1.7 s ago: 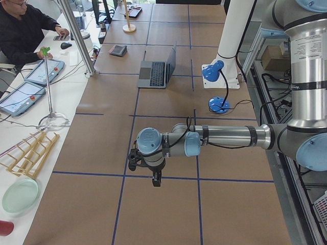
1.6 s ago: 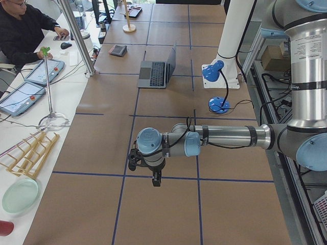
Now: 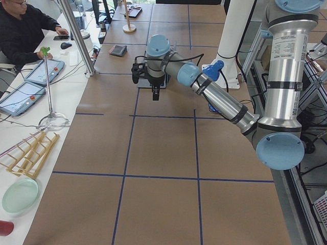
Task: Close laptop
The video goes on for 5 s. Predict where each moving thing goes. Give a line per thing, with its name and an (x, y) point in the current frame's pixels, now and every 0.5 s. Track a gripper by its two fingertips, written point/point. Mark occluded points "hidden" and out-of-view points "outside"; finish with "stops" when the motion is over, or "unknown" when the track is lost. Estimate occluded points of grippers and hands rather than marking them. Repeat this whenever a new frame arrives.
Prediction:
robot's left gripper: (155, 101)/(155, 87) (167, 66)/(166, 59) (177, 52)/(177, 52) (184, 52)/(183, 52) (184, 56)/(184, 56) (181, 61)/(181, 61) (181, 64)/(181, 64) (177, 62)/(177, 62) (171, 60)/(171, 60) (163, 61)/(163, 61) (158, 63)/(158, 63)
robot's right gripper: outside (166, 3)/(166, 3) (174, 12)/(174, 12) (181, 31)/(181, 31) (188, 45)/(188, 45) (185, 51)/(185, 51) (182, 51)/(182, 51) (178, 50)/(178, 50) (173, 49)/(173, 49) (164, 49)/(164, 49) (155, 52)/(155, 52)

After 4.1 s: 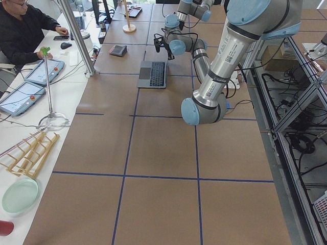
robot's left gripper: (169, 60)/(169, 60) (163, 61)/(163, 61) (156, 64)/(156, 64) (149, 72)/(149, 72) (146, 76)/(146, 76) (145, 81)/(145, 81) (144, 82)/(144, 82) (141, 82)/(140, 76) (136, 92)/(135, 81) (131, 124)/(133, 110) (133, 161)/(139, 145)
robot's right gripper: (172, 48)/(172, 48) (162, 49)/(162, 49) (154, 52)/(154, 52) (151, 57)/(151, 57) (148, 59)/(148, 59) (145, 54)/(145, 54) (144, 51)/(144, 51) (144, 44)/(145, 43) (151, 32)/(152, 28) (159, 18)/(158, 12) (162, 8)/(160, 3)

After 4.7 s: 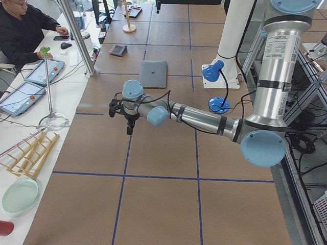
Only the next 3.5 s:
robot's left gripper: (131, 137)/(134, 122) (137, 170)/(143, 153) (149, 183)/(153, 165) stops
robot's right gripper: (160, 14)/(159, 8) (163, 6)/(162, 1) (166, 3)/outside (168, 1)/outside stops

